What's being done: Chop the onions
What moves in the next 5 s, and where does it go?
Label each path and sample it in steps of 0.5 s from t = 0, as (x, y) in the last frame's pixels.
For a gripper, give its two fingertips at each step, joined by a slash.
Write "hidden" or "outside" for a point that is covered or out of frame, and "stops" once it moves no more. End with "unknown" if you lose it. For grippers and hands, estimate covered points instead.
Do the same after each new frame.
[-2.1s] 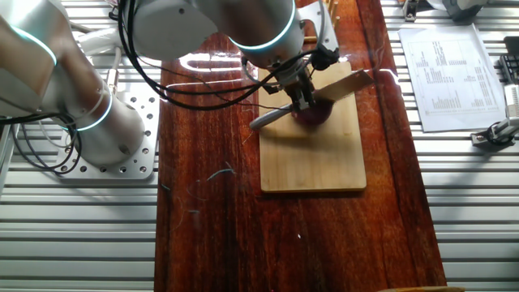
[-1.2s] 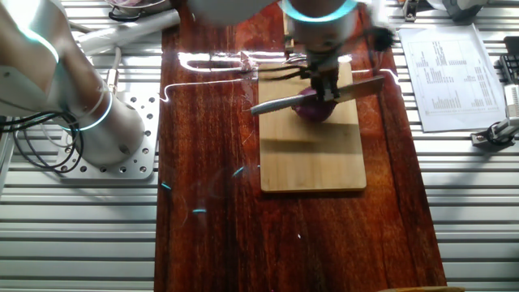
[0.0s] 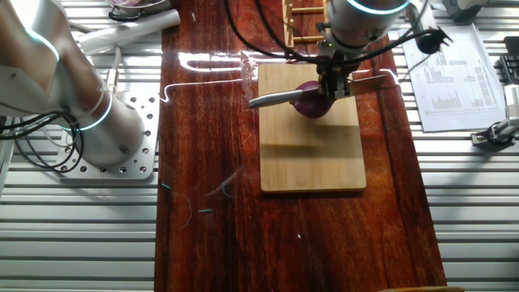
red onion: (313, 100) (309, 104) (307, 103) (309, 107) (308, 106) (306, 104) (309, 109) (309, 110) (308, 107) (310, 98) (310, 107)
steel kitchen knife: (322, 92) (319, 97) (316, 97) (317, 102) (314, 101) (314, 99) (317, 105) (316, 106) (315, 102) (316, 92) (318, 101)
gripper: (321, 92)/(322, 92) (320, 98)/(320, 98) (318, 96)/(318, 97) (322, 105)/(322, 105) (317, 101)/(317, 101) (317, 95)/(317, 95) (318, 104)/(318, 104) (322, 110)/(322, 111) (316, 103)/(316, 104) (319, 93)/(319, 94) (320, 107)/(320, 107)

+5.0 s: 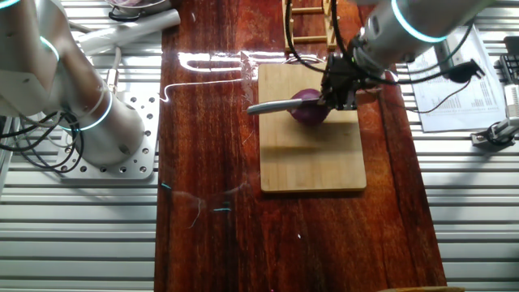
red onion: (310, 107) (304, 108) (302, 105) (314, 107) (319, 109) stops
steel kitchen knife: (318, 101) (315, 102) (314, 101) (325, 103) (332, 105) stops
gripper: (320, 107)/(320, 107) (317, 107)/(317, 107) (317, 104)/(318, 104) (328, 104)/(328, 105) (333, 107)/(333, 107) (333, 107)/(333, 108) (332, 108)/(332, 108) (329, 104)/(331, 112) (330, 106)/(331, 107) stops

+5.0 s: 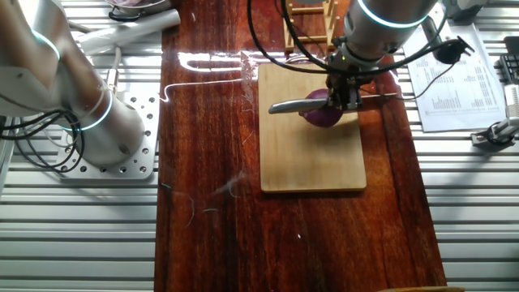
steel kitchen knife: (335, 102) (332, 110) stops
gripper: (330, 105)/(330, 105) (320, 113)/(320, 113) (324, 112)/(324, 112) (323, 111)/(323, 112) (322, 105)/(324, 112) (323, 105)/(325, 112) (325, 109)/(325, 109) stops

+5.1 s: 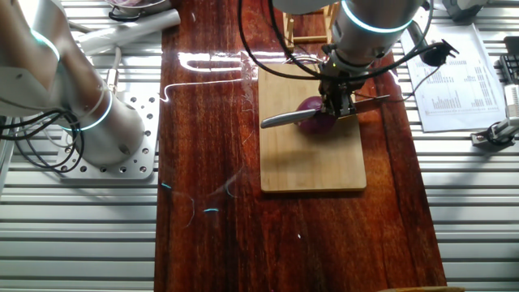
red onion: (316, 115) (316, 118) (316, 118) (316, 117) (315, 116) (315, 117) (314, 119) (314, 120) (312, 123) (309, 127) (308, 127)
steel kitchen knife: (329, 111) (330, 114) (330, 114) (330, 112) (330, 110) (330, 111) (329, 113) (329, 115) (327, 118) (321, 127) (320, 126)

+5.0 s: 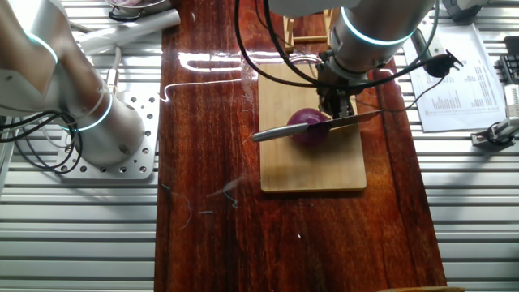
gripper: (323, 110)/(323, 110) (320, 111)/(320, 111) (319, 117)/(319, 117) (319, 113)/(319, 113) (320, 113)/(320, 113) (321, 124)/(321, 124) (317, 124)/(317, 124) stops

